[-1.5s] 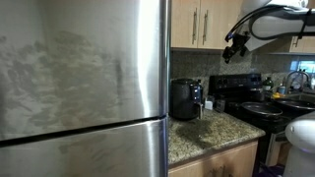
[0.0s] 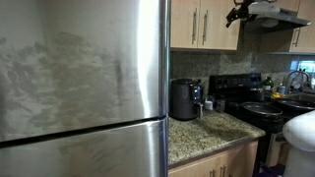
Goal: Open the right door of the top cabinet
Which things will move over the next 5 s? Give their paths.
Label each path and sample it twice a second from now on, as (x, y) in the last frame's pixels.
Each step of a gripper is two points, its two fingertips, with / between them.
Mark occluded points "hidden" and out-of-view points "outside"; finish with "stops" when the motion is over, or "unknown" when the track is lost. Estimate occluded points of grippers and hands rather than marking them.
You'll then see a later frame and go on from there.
light wooden cabinet door: (220, 24) (220, 24) (220, 24) (220, 24) (220, 24) (220, 24) (220, 24) (220, 24) (222, 24) (228, 24) (238, 23)
gripper: (242, 26)/(228, 26) (232, 22)/(219, 22) (226, 24)/(214, 23) (217, 29)/(205, 28) (216, 29)/(205, 28) (215, 30)/(205, 30) (207, 30)/(207, 30) (207, 30)/(207, 30) (212, 29)/(212, 29) (224, 26)/(224, 26) (243, 23)/(243, 23)

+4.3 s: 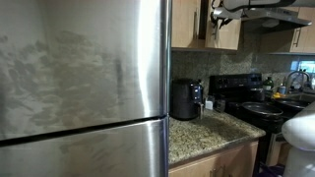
light wooden cabinet door: (224, 24) (232, 24) (244, 23) (247, 23) stops
gripper: (217, 27)/(217, 27) (234, 24)/(234, 24) (255, 22)/(255, 22) outside (308, 65)/(291, 63) (286, 64)/(266, 61) (267, 65)/(248, 65) (259, 63)/(241, 64) (238, 58)/(223, 60) (230, 44)/(215, 46) (241, 28)/(225, 30)

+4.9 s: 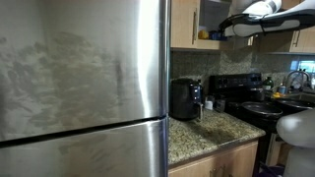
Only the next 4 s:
light wooden cabinet door: (248, 23) (255, 23) (269, 24) (265, 24) (261, 24) (258, 24) (257, 24) (263, 24) (268, 24)
gripper: (237, 32)/(222, 34) (263, 20)/(245, 20) outside/(301, 24) (310, 56)/(291, 49) (264, 70)/(249, 63) (251, 61)/(236, 59) (250, 38)/(234, 38) (270, 22)/(252, 22) (313, 25)/(292, 21)

